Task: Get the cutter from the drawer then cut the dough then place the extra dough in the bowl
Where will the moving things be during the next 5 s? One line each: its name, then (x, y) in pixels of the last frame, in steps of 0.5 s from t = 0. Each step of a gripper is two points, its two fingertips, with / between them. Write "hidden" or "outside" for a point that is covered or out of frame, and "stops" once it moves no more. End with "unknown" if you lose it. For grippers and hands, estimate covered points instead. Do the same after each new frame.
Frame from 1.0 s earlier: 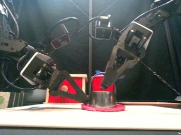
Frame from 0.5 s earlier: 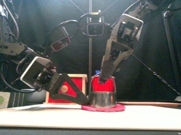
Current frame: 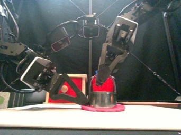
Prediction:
metal dough cutter: (103, 94) (102, 89) (100, 78) (107, 70) (131, 79) (141, 91) (141, 96) stops
pink dough: (103, 108) (103, 105) (101, 100) (102, 104) (94, 107) (87, 107) (88, 106) (88, 107) (88, 107) (89, 107) (78, 62)
robot's left gripper: (92, 102)/(94, 105) (92, 102)/(93, 105) (91, 105)/(92, 108) (91, 106)/(92, 109) (86, 105)/(87, 107) (80, 98)/(81, 99) (83, 94)/(84, 94) (86, 88)/(88, 89) (91, 103)/(93, 107) (93, 104)/(94, 106) (77, 48)/(77, 44)
robot's right gripper: (98, 75)/(96, 82) (98, 74)/(97, 78) (97, 64)/(96, 67) (100, 51)/(99, 55) (130, 67)/(128, 71) (135, 74)/(132, 78) (132, 69)/(126, 79) (127, 69)/(121, 78) (125, 68)/(120, 78) stops

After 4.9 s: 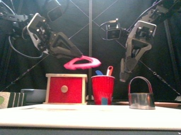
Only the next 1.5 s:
pink dough: (82, 63) (62, 60) (43, 73) (35, 84)
robot's left gripper: (85, 53)/(84, 50) (59, 50)/(61, 48) (38, 63)/(40, 60) (40, 72)/(42, 70)
robot's right gripper: (125, 68)/(120, 79) (122, 69)/(118, 79) (123, 71)/(119, 80) (121, 72)/(117, 82)

